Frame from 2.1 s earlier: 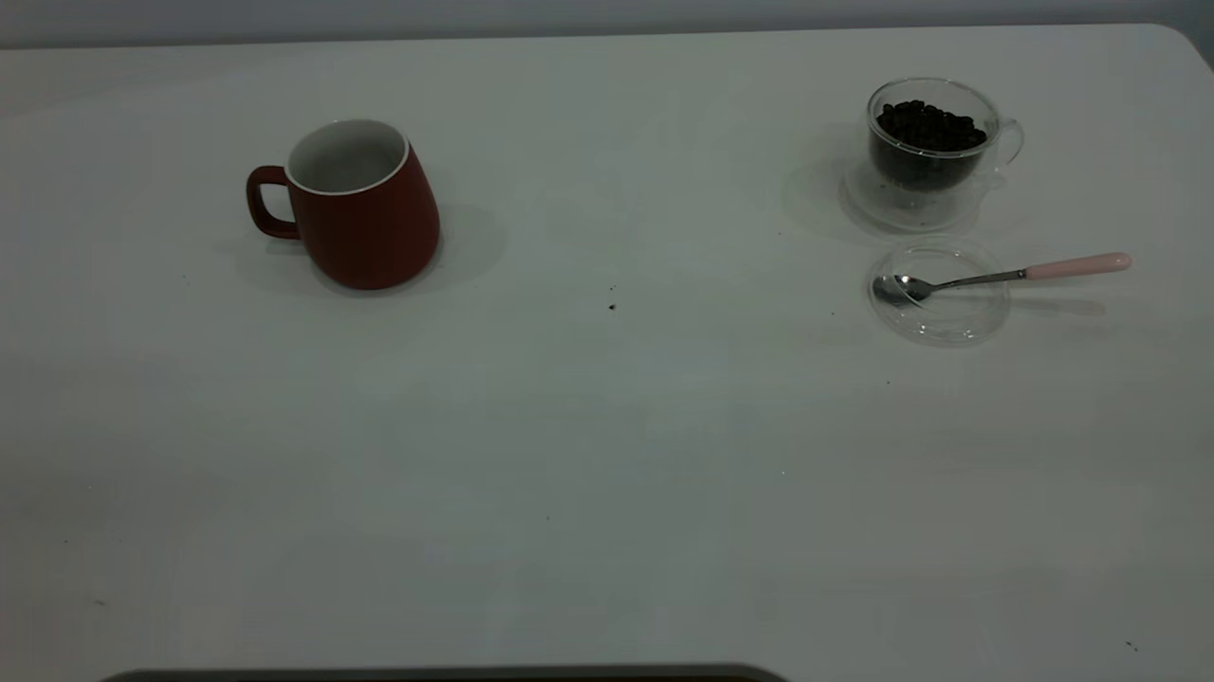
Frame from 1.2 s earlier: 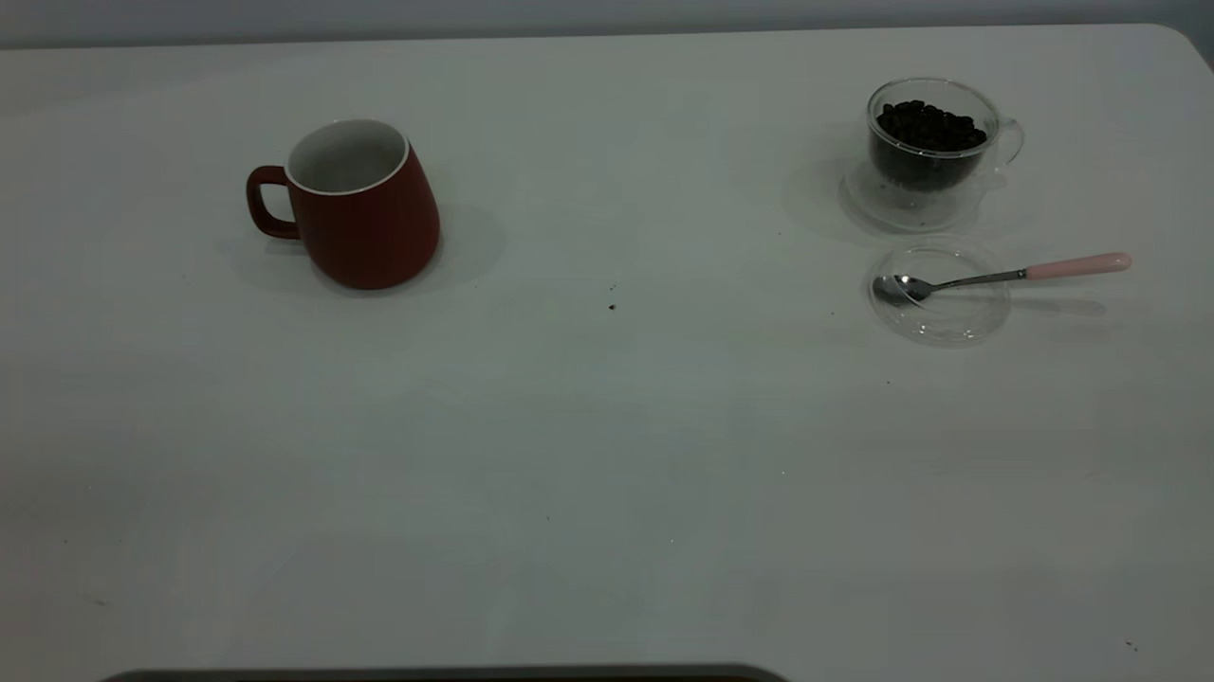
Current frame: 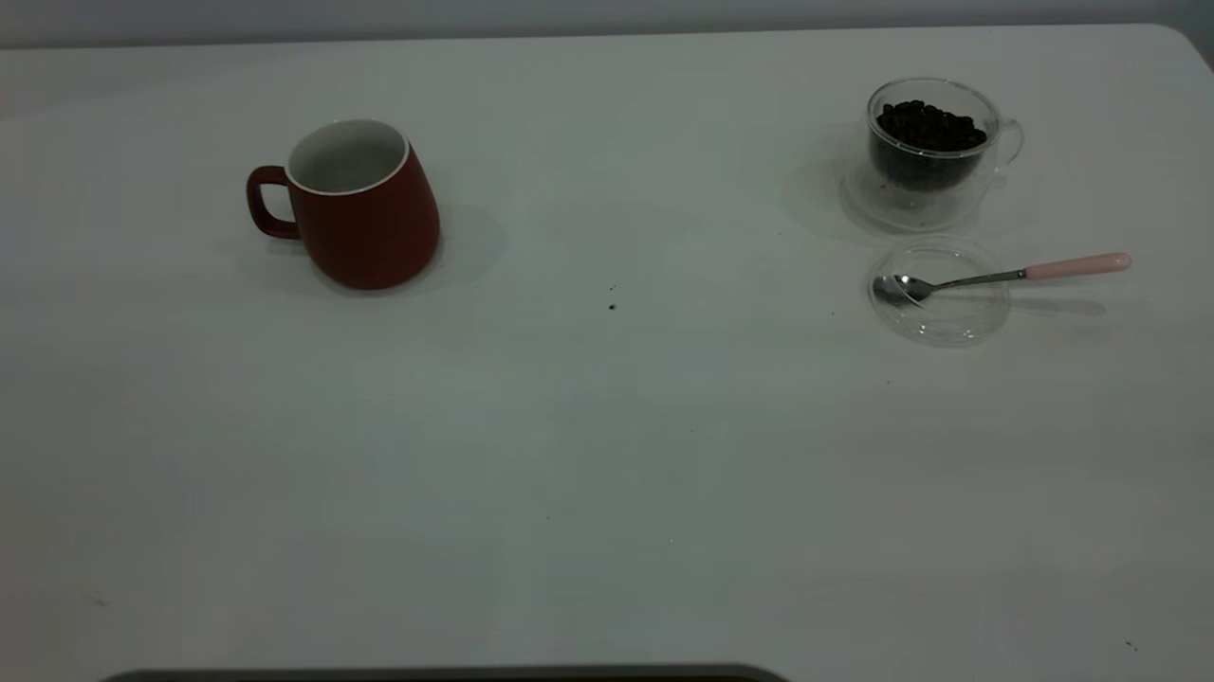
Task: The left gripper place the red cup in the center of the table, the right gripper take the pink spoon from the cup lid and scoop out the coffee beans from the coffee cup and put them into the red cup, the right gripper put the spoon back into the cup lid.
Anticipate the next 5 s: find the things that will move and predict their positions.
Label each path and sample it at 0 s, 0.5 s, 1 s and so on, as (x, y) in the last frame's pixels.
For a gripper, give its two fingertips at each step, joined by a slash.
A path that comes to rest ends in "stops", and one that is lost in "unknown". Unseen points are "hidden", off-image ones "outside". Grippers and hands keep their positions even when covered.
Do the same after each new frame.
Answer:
red cup: (353, 205) (353, 205) (353, 205) (354, 205) (372, 205) (410, 204) (524, 199) (549, 203) stops
robot's left gripper: outside outside outside/(17, 57) (160, 116)/(176, 164) (243, 173)/(246, 223) (343, 180)/(346, 231) (458, 166)/(461, 221) (483, 166)/(486, 219) (403, 90)/(416, 139) outside outside

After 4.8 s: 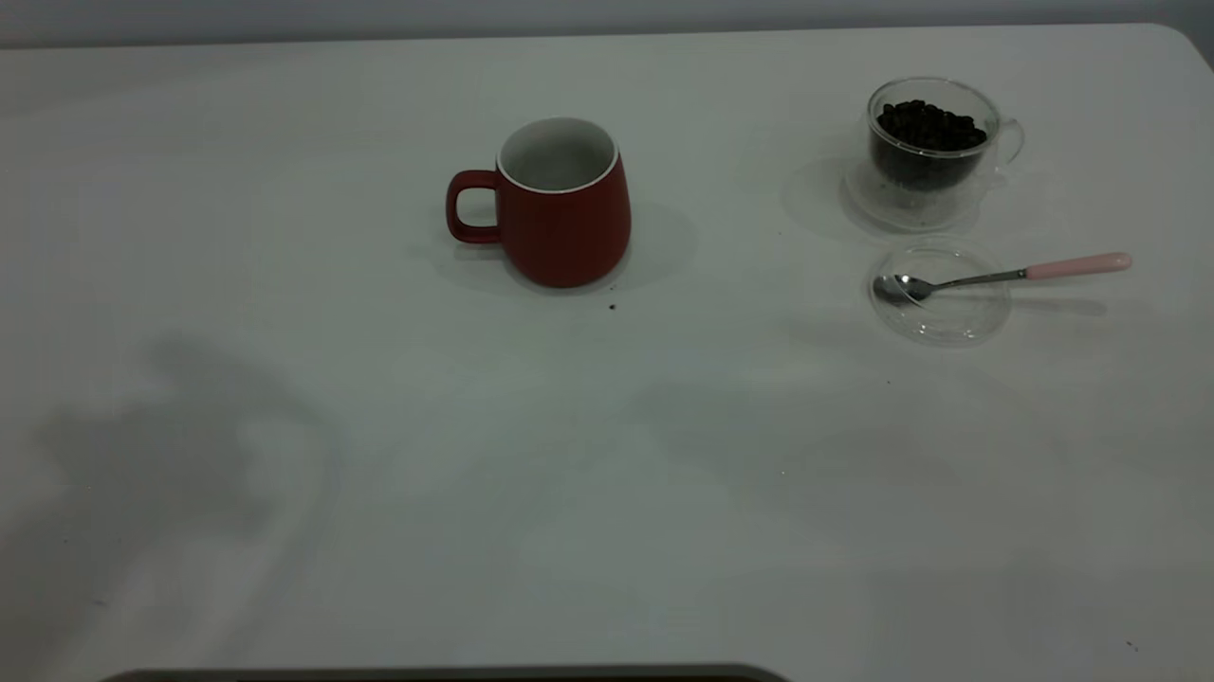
robot's right gripper: outside outside outside outside outside outside outside outside outside (1101, 148)/(1180, 158) (1191, 167)/outside

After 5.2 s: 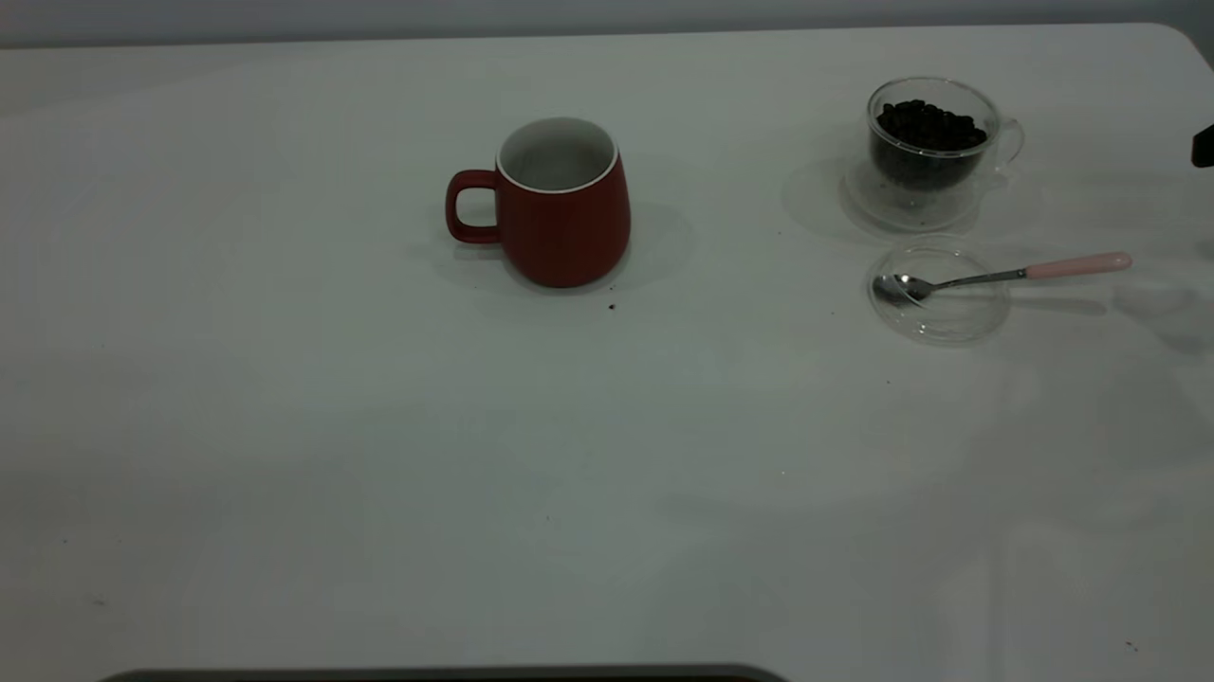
pink-handled spoon: (1002, 277) (1002, 277) (1002, 277) (1002, 277) (1001, 276) (1005, 269) (1030, 223) (1023, 94) (1049, 77) (1024, 112) (1016, 107)
robot's right gripper: (1187, 153)/outside (1140, 204)/(1167, 254) (1109, 220)/(1131, 270) (1056, 241)/(1077, 290) (1055, 242)/(1075, 287) (1060, 249)/(1064, 259) (1125, 213)/(1129, 222) (1129, 4)/(1132, 15) (1109, 47)/(1116, 57) (1084, 88)/(1090, 98) (1077, 84)/(1082, 95)

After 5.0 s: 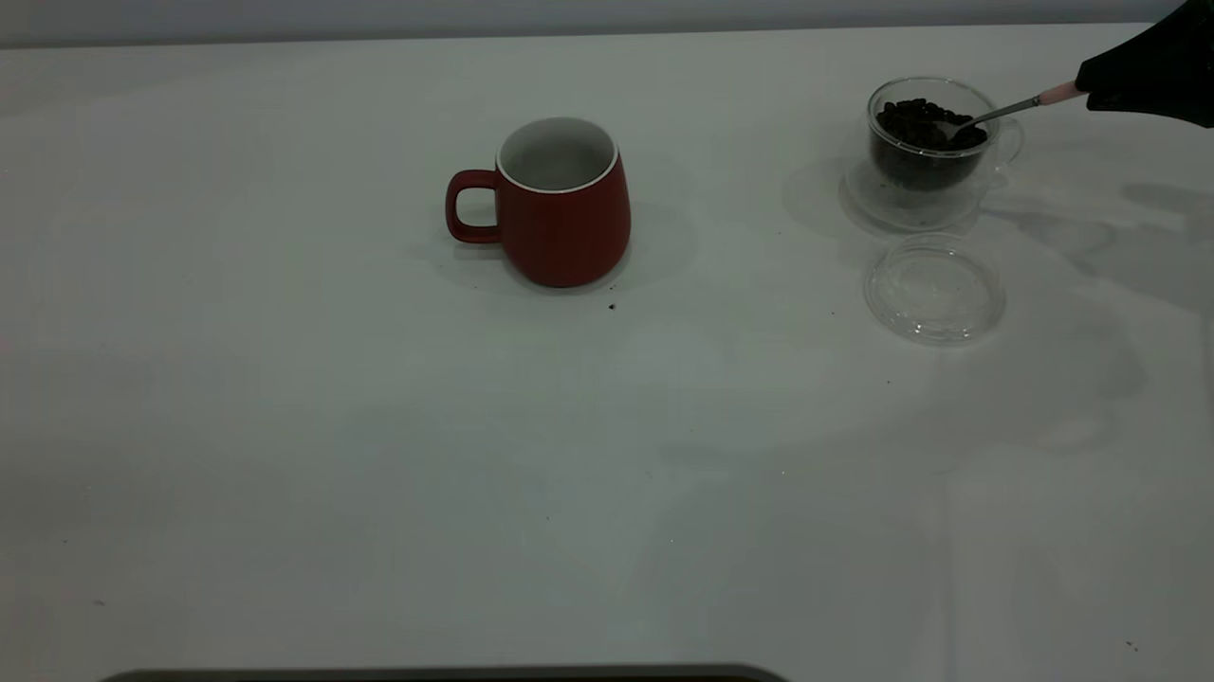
pink-handled spoon: (1017, 106) (1003, 119) (1015, 108) (1031, 92) (1043, 80) (1043, 74) (1021, 70) (987, 68) (899, 56) (805, 50) (711, 44)
spoonful of coffee beans: (924, 131) (916, 131) (917, 119) (923, 103) (930, 87) (933, 75) (911, 72) (877, 71) (791, 64) (697, 62) (603, 61)
robot's right gripper: (1077, 83)/(1082, 94) (1057, 110)/(1062, 122) (1077, 88)/(1080, 101) (1098, 86)/(1100, 99) (1114, 66)/(1114, 81) (1110, 73)/(1109, 87) (1113, 63)/(1112, 78) (1052, 61)/(1051, 76) (999, 21)/(1000, 36) (884, 27)/(886, 42) (788, 25)/(790, 40)

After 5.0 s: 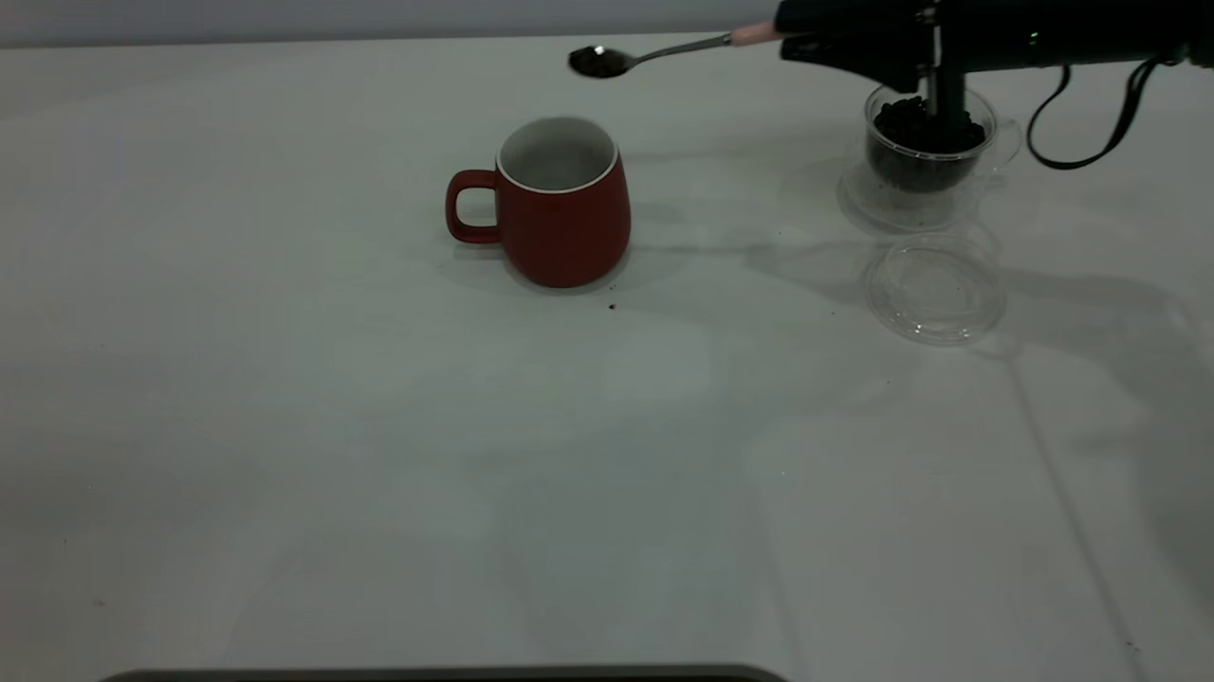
pink-handled spoon: (704, 44) (660, 113) (673, 127) (664, 108) (659, 102) (657, 69) (729, 58) (908, 106) (991, 191) (1014, 243) (1007, 252)
spoonful of coffee beans: (596, 61) (563, 139) (579, 159) (571, 140) hidden hidden hidden hidden hidden hidden hidden
robot's right gripper: (781, 28)/(783, 43) (732, 87)/(737, 100) (737, 102)/(743, 114) (736, 84)/(742, 96) (716, 82)/(723, 91) (717, 33)/(725, 38) outside/(751, 0) (1047, 69)/(1052, 78) (1083, 177)/(1089, 187) (1078, 215)/(1084, 225) (1067, 222)/(1077, 241)

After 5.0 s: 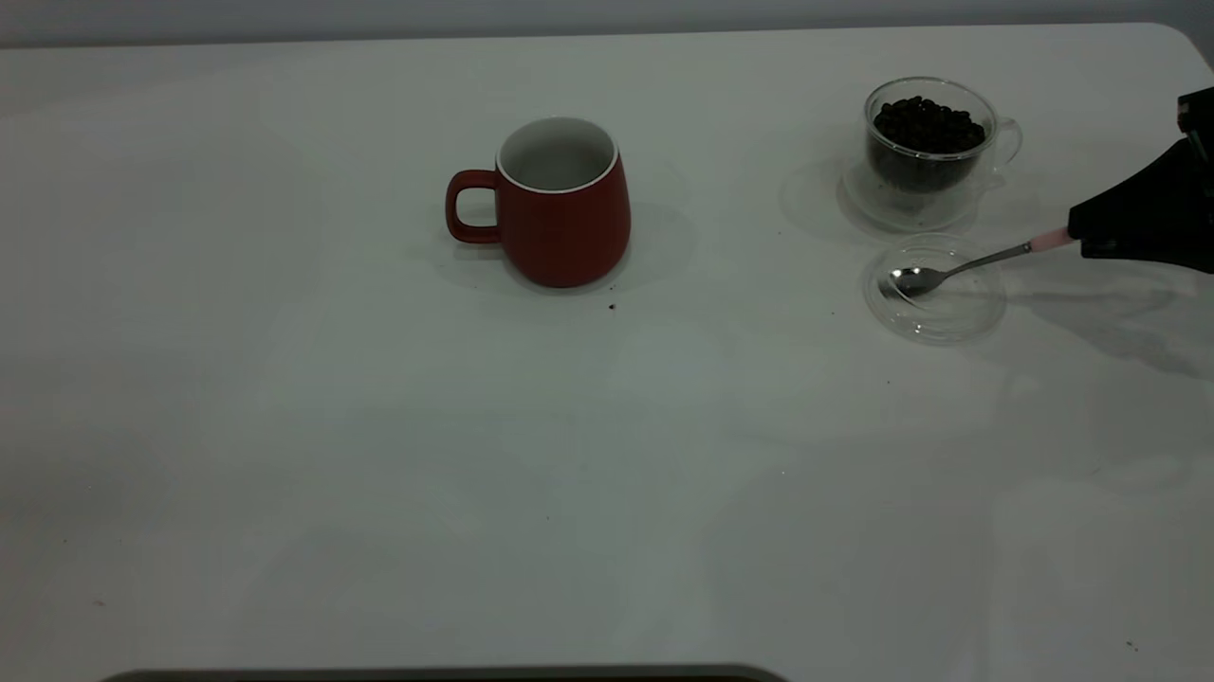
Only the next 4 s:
pink-handled spoon: (1007, 252) (1003, 262) (995, 274) stops
robot's right gripper: (1067, 222)/(1077, 241) (1062, 223)/(1084, 255) (1057, 255)/(1080, 286) (1066, 194)/(1103, 238) outside/(1080, 32) outside outside outside outside

